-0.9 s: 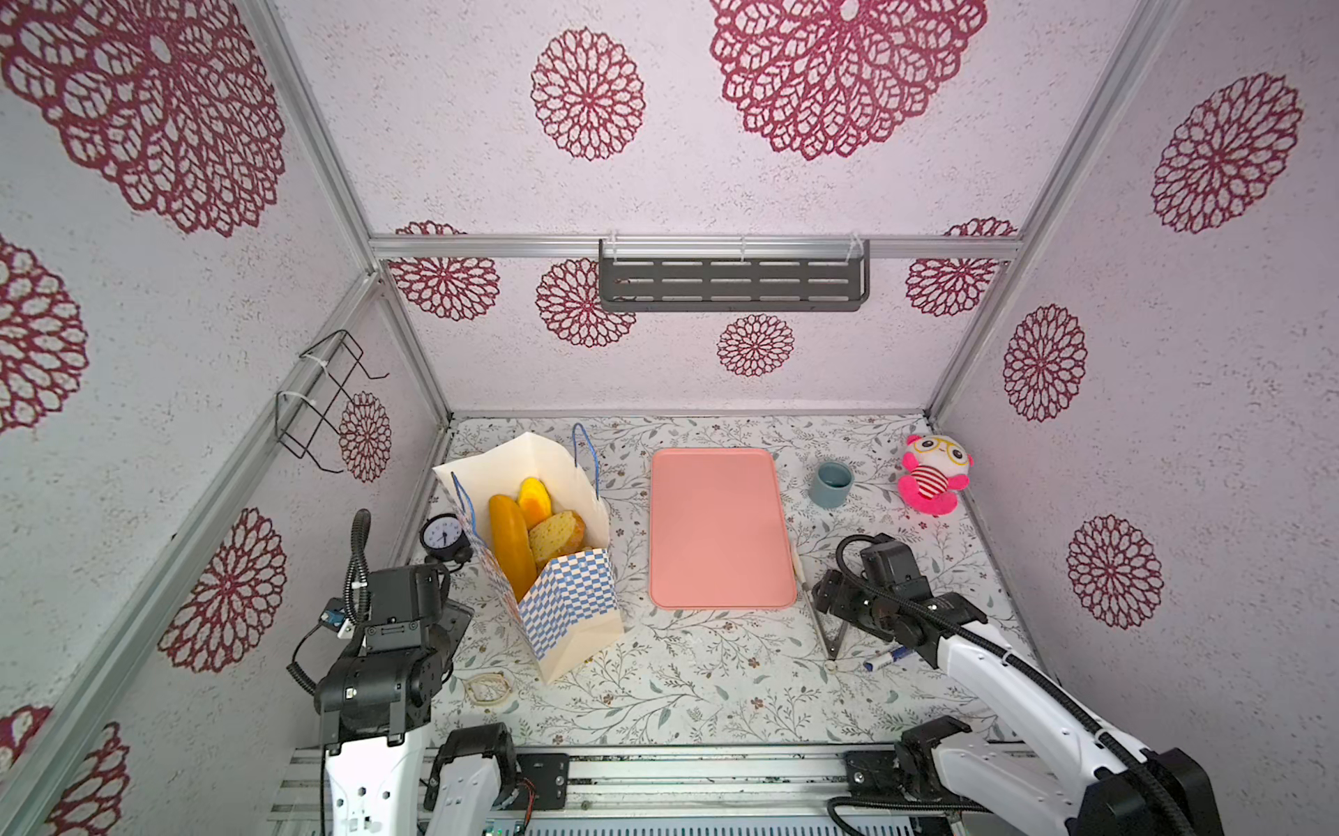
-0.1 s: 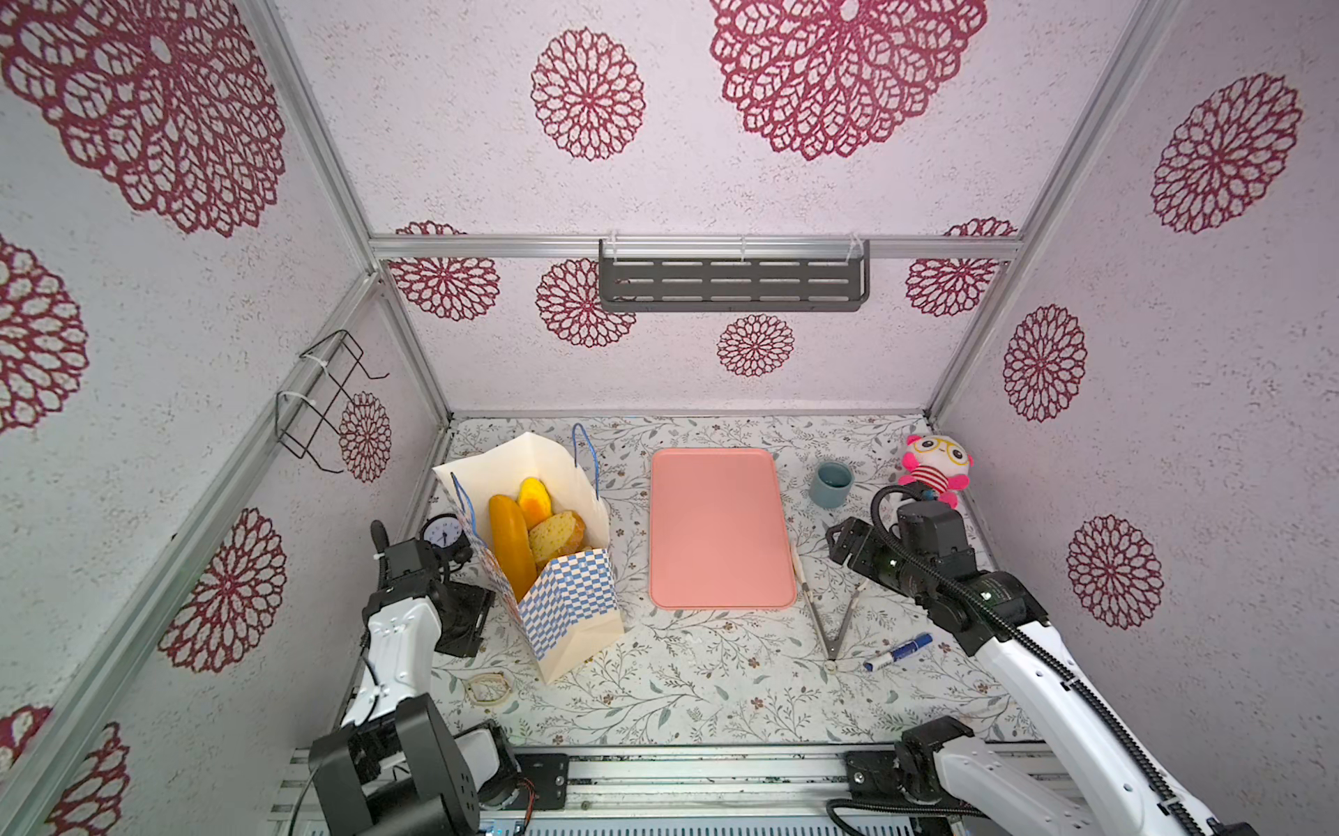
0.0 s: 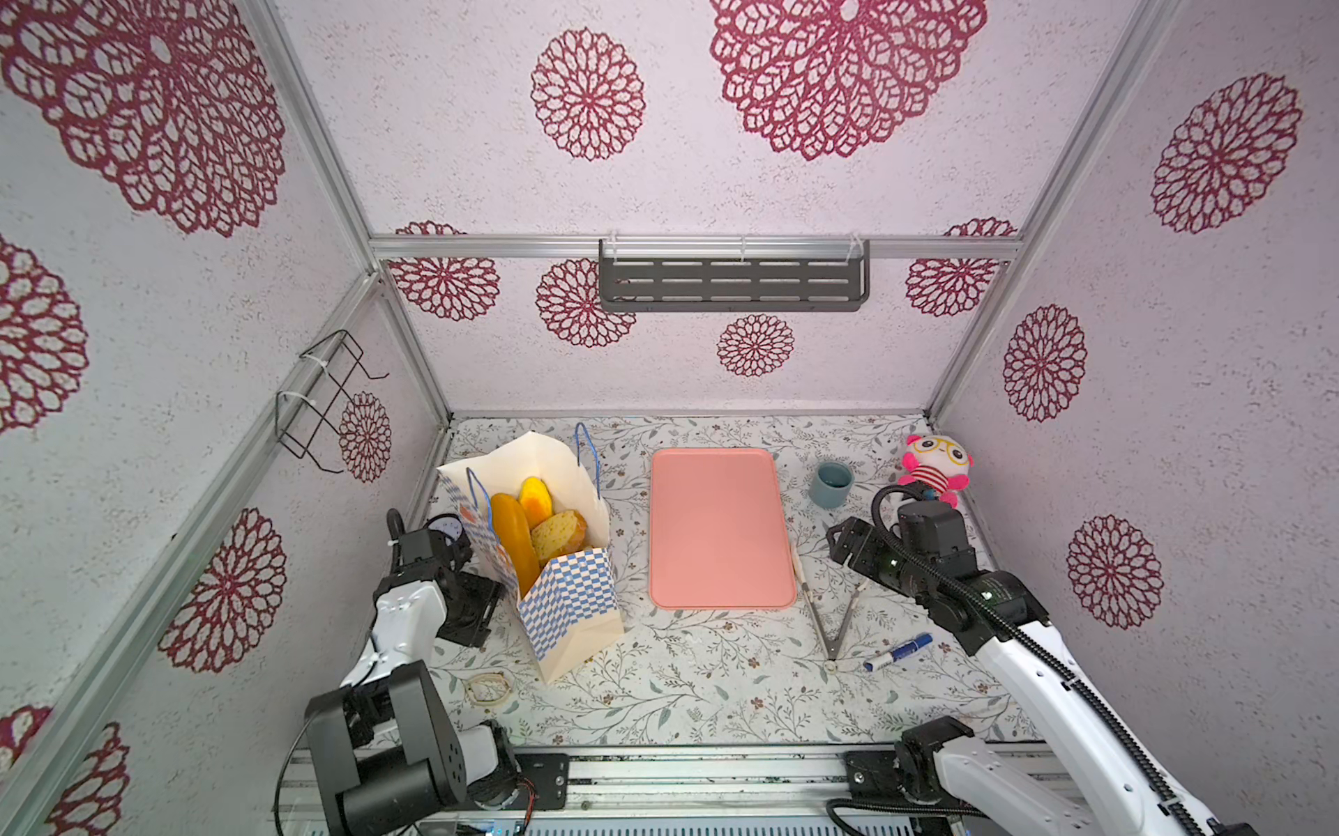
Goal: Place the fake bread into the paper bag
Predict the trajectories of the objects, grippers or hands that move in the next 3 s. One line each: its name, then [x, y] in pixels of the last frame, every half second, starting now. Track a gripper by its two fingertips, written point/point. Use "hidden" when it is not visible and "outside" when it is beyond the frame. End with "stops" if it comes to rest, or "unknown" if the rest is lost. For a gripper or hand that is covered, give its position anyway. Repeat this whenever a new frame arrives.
blue checkered paper bag: [540, 548] [569, 531] stops
long orange bread loaf: [515, 543] [551, 514] stops
small yellow bread roll: [536, 502] [584, 481] [596, 479] stops
tan bread slice: [559, 535] [594, 520] stops
robot's left gripper: [490, 629]/[502, 597] [513, 584]/[532, 551] [451, 563]/[487, 517] [409, 576]/[456, 538] [431, 550]/[479, 524] [445, 529]/[496, 509] [446, 527]/[496, 507]
robot's right gripper: [830, 533]/[873, 555] [829, 535]/[873, 557] [856, 511]/[905, 533] [878, 533]/[935, 553] [870, 533]/[925, 544] stops

